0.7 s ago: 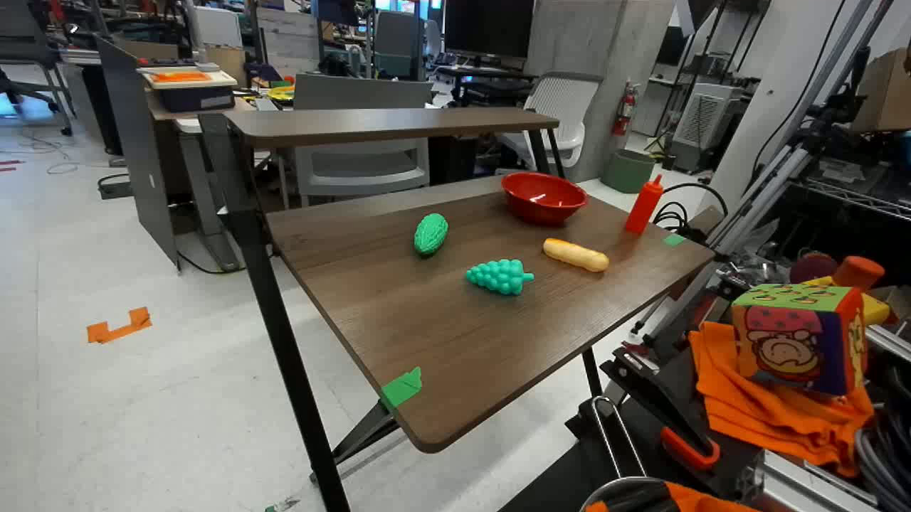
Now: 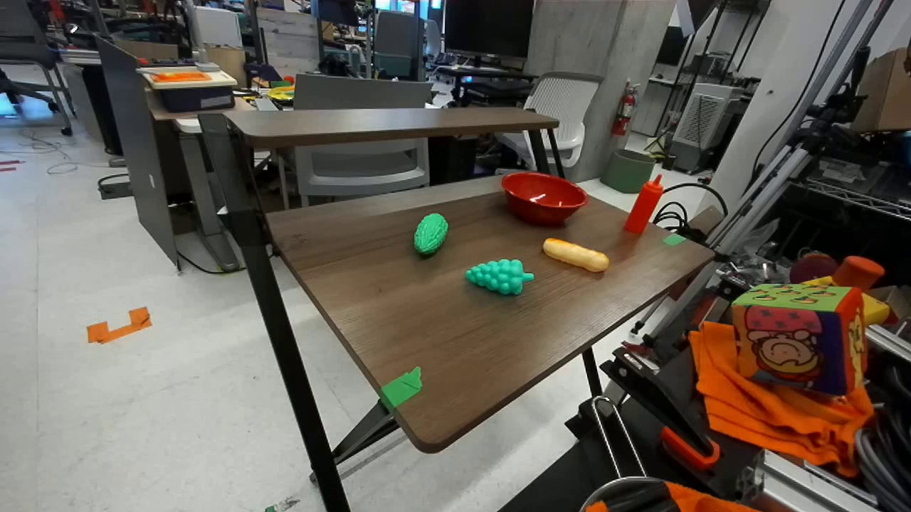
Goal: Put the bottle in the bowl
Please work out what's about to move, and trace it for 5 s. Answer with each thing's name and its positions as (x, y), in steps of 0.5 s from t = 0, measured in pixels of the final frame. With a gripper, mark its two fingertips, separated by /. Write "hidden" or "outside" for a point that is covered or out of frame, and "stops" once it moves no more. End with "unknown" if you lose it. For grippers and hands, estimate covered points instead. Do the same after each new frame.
red squeeze bottle: (643, 208) (643, 208) (643, 208) (643, 208) (643, 208) (643, 208) (643, 208) (643, 208) (643, 208) (643, 208) (629, 185)
gripper: outside outside outside outside (821, 11)/(782, 13) (753, 69)/(716, 77) (701, 119)/(674, 129) (680, 157)/(656, 169) (672, 179)/(649, 192) (669, 193)/(650, 205) (658, 192)/(651, 199)

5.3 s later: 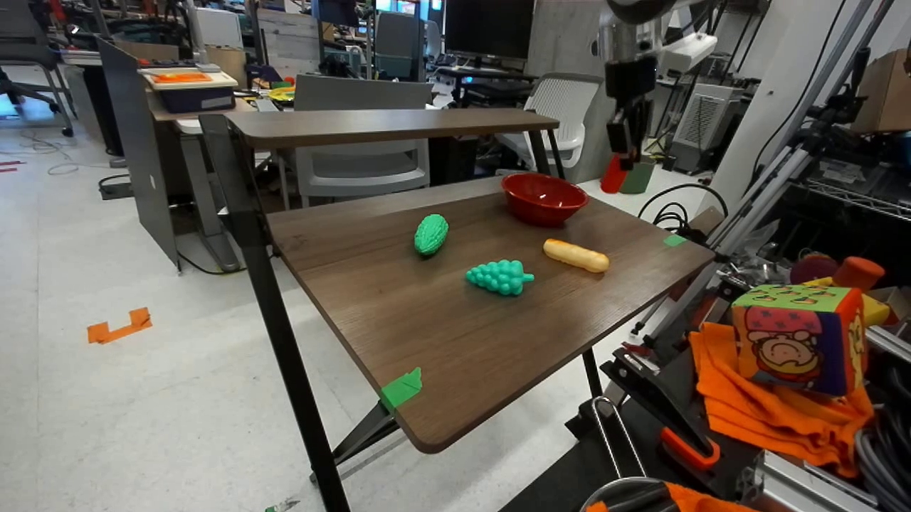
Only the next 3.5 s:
red squeeze bottle: (618, 168) (580, 80) (568, 125) (556, 161) (549, 181) stops
gripper: (634, 160)/(627, 168) (601, 68)/(594, 74) (589, 115)/(582, 122) (575, 151)/(568, 158) (566, 167)/(559, 174) (562, 179)/(553, 185) (560, 184)/(551, 191) (566, 144)/(547, 157)

